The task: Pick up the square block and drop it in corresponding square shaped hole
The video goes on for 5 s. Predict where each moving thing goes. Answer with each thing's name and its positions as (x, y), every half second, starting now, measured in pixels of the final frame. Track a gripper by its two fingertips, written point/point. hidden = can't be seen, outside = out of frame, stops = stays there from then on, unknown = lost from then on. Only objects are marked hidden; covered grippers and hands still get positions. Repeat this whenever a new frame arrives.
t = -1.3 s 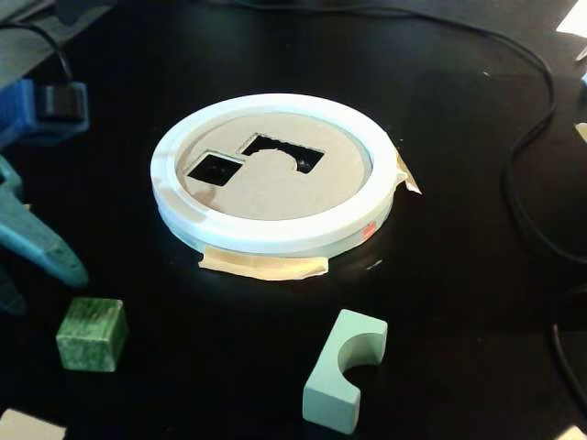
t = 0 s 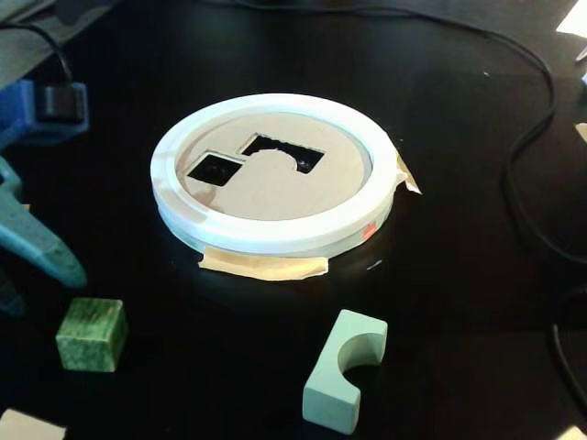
green marbled cube: (92, 335) (92, 335) (92, 335) (92, 335) (92, 335) (92, 335) (90, 335) (79, 333) (65, 316) (70, 247) (109, 194)
gripper: outside/(99, 286) outside/(99, 287) outside/(101, 283) (16, 240)/(125, 210) (23, 245)/(182, 255) (16, 272)/(186, 319) (27, 285)/(194, 345) (41, 305)/(148, 342) (44, 312)/(100, 331) (38, 265)/(92, 282) (92, 142)/(138, 151)

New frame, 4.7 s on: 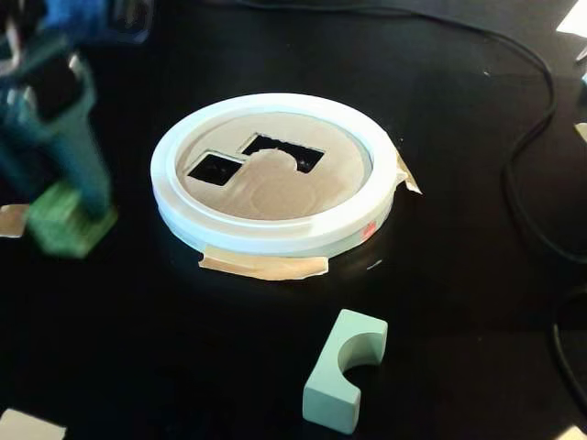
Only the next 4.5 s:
green marbled cube: (72, 219) (134, 176) (196, 134) (205, 150) (207, 149) (216, 169) stops
gripper: (51, 210)/(102, 224) (133, 121)/(179, 126) (181, 130)/(225, 135) (190, 146)/(234, 151) (192, 145)/(237, 150) (181, 128)/(286, 136) (147, 103)/(257, 110) (46, 149)/(145, 146) (17, 214)/(64, 197) (27, 266)/(104, 254)

